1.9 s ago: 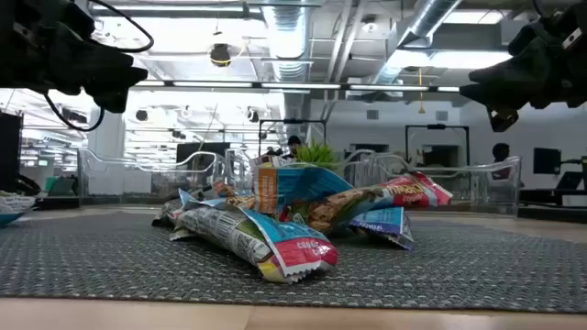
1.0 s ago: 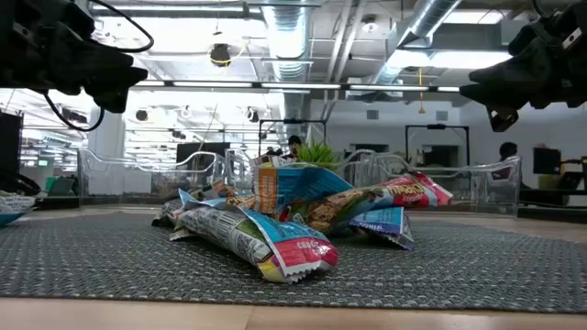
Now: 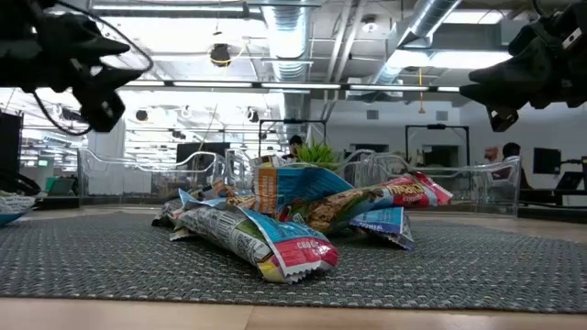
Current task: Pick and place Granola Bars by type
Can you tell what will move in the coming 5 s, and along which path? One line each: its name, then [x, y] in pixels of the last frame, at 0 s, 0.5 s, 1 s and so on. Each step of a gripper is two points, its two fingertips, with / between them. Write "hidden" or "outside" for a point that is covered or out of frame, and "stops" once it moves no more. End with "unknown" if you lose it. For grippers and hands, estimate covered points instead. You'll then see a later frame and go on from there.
blue and red wrapped granola bar: [6, 211] [6, 211] [6, 211] [6, 211] [6, 211] [6, 211] [5, 211] [3, 212] [14, 197] [72, 132] [148, 94]
robot's left gripper: [138, 74]/[128, 52] [147, 79]/[144, 56] [161, 66]/[163, 46] [91, 141]/[107, 134] outside/[10, 132] outside outside outside outside [153, 114]/[159, 113] [169, 86]/[173, 86]
robot's right gripper: [468, 81]/[460, 92] [468, 81]/[460, 92] [468, 81]/[460, 92] outside/[470, 12] [454, 46]/[448, 64] [446, 55]/[442, 72] [450, 38]/[445, 55] [460, 28]/[450, 43] [456, 35]/[446, 49] [444, 33]/[436, 47] [412, 58]/[414, 65]

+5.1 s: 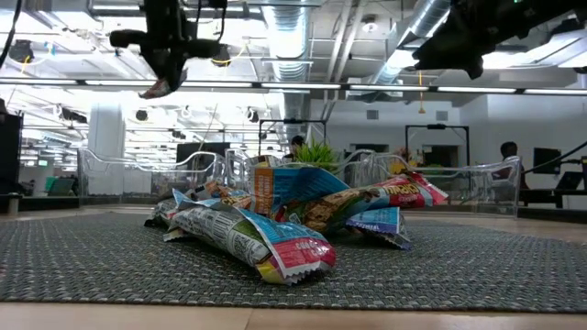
blue and red wrapped granola bar: [163, 86] [169, 130] [175, 174] [178, 192] stops
blue and red wrapped granola bar: [253, 241] [253, 241] [253, 241] [253, 241] [253, 241] [253, 241] [253, 241] [272, 205] [290, 169] [284, 154] [242, 169]
orange and blue wrapped cereal bar: [302, 191] [302, 191] [302, 191] [302, 191] [302, 191] [302, 191] [302, 191] [308, 189] [315, 187] [321, 186] [324, 187]
robot's left gripper: [168, 92]/[172, 93] [173, 113]/[182, 114] [172, 114]/[185, 115] [220, 73]/[216, 57] [218, 69]/[195, 54] [241, 114]/[210, 108] [244, 182]/[207, 189] [235, 226]/[190, 238] [226, 236]/[216, 240] [292, 89]/[293, 88] [209, 79]/[211, 79]
robot's right gripper: [412, 59]/[414, 67] [412, 60]/[414, 67] [412, 60]/[414, 67] [413, 63]/[415, 70] [447, 32]/[438, 45] [479, 1]/[464, 22] outside/[476, 22] [486, 7]/[473, 28] [479, 5]/[468, 26] outside/[440, 13] [397, 28]/[399, 39]

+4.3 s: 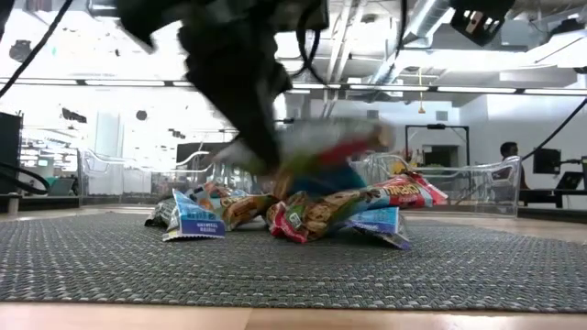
blue and red wrapped granola bar: [301, 148] [259, 163] [216, 179] [174, 194] stops
blue and red wrapped granola bar: [355, 204] [354, 205] [352, 206] [351, 206] [351, 206] [351, 206] [351, 206] [350, 206] [349, 205] [318, 164] [261, 89]
robot's left gripper: [282, 157]/[281, 156] [242, 65]/[243, 65] [187, 101]/[189, 101] [168, 125]/[176, 126] [219, 112]/[227, 105] [259, 44]/[258, 27] [219, 49]/[219, 31] [194, 43]/[195, 26] [192, 50]/[193, 33] [192, 49]/[193, 33] [197, 47]/[198, 30]
robot's right gripper: outside/[450, 7] [413, 7]/[411, 23] [392, 45]/[395, 53] [392, 53]/[395, 60] [393, 47]/[395, 56] [439, 59]/[428, 72] [420, 137]/[408, 148] [418, 187]/[409, 197] [416, 186]/[416, 187] [386, 143]/[386, 143] [285, 49]/[285, 49]

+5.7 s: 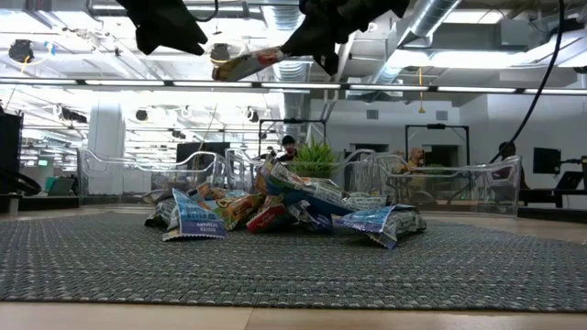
blue and red wrapped granola bar: [251, 63] [255, 67] [255, 66] [253, 62] [245, 71] [219, 92] [193, 113] [174, 138] [167, 168] [160, 198] [160, 198]
robot's left gripper: [204, 53]/[206, 43] [212, 79]/[212, 73] [214, 69]/[214, 66] [231, 77]/[229, 74] [244, 79]/[244, 79] [241, 83]/[241, 83] [192, 114]/[193, 115] [158, 132]/[161, 133] [171, 131]/[180, 130] [231, 93]/[234, 78] [250, 76]/[263, 48]
robot's right gripper: [283, 51]/[283, 51] [283, 43]/[283, 43] [286, 48]/[286, 48] [284, 41]/[284, 41] [283, 39]/[283, 39] [282, 53]/[283, 54] [299, 70]/[306, 74] [301, 70]/[307, 76] [312, 65]/[313, 74] [391, 70]/[384, 83] [447, 97]/[437, 108]

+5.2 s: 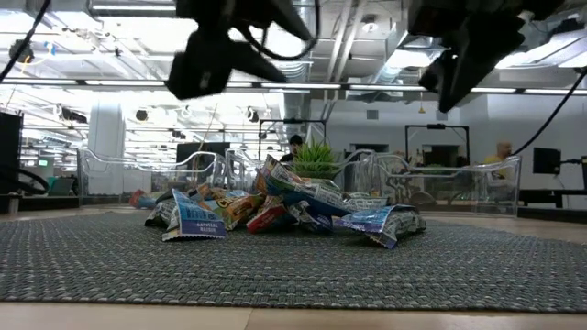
blue and red wrapped granola bar: [272, 214] [272, 214] [283, 214] [285, 211] [279, 189] [278, 183] [284, 162] [285, 160] [285, 162] stops
orange and blue wrapped cereal bar: [316, 194] [316, 194] [321, 194] [321, 193] [328, 204] [338, 212] [341, 213] stops
blue and purple oatmeal raisin bar: [185, 217] [185, 217] [182, 216] [181, 216] [173, 217] stops
robot's left gripper: [287, 87]/[308, 50] [236, 212]/[257, 203] [266, 216]/[287, 221] [277, 226]/[278, 226] [259, 173]/[259, 173] [252, 167]/[252, 167] [273, 115]/[273, 115] [284, 113]/[284, 113] [286, 114]/[286, 114] [293, 108]/[293, 108] [299, 101]/[299, 101]
robot's right gripper: [453, 99]/[441, 110] [451, 101]/[439, 110] [443, 104]/[433, 113] [444, 103]/[433, 112] [443, 103]/[433, 112] [439, 49]/[420, 62] [386, 81]/[357, 96] [323, 88]/[302, 100] [297, 108]/[288, 112] [305, 112]/[292, 118] [299, 116]/[298, 116]

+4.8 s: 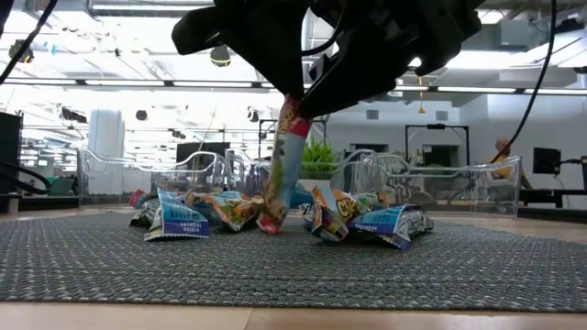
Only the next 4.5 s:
blue and red wrapped granola bar: [285, 164] [291, 164] [280, 144] [250, 83] [233, 39] [226, 13] [221, 41] [194, 65] [199, 66] [200, 66]
robot's left gripper: [300, 100]/[300, 100] [277, 95]/[278, 94] [202, 47]/[217, 46] [187, 14]/[196, 11] [162, 12]/[168, 8] [148, 43]/[153, 38] [172, 58]/[174, 51] [183, 53]/[184, 46] [189, 67]/[193, 50] [203, 77]/[206, 60]
robot's right gripper: [302, 114]/[295, 117] [302, 120]/[301, 121] [293, 110]/[293, 110] [258, 42]/[258, 42] [250, 14]/[250, 14] outside [236, 15]/[236, 15] [208, 37]/[208, 37] [213, 41]/[213, 42] [212, 38]/[212, 39]

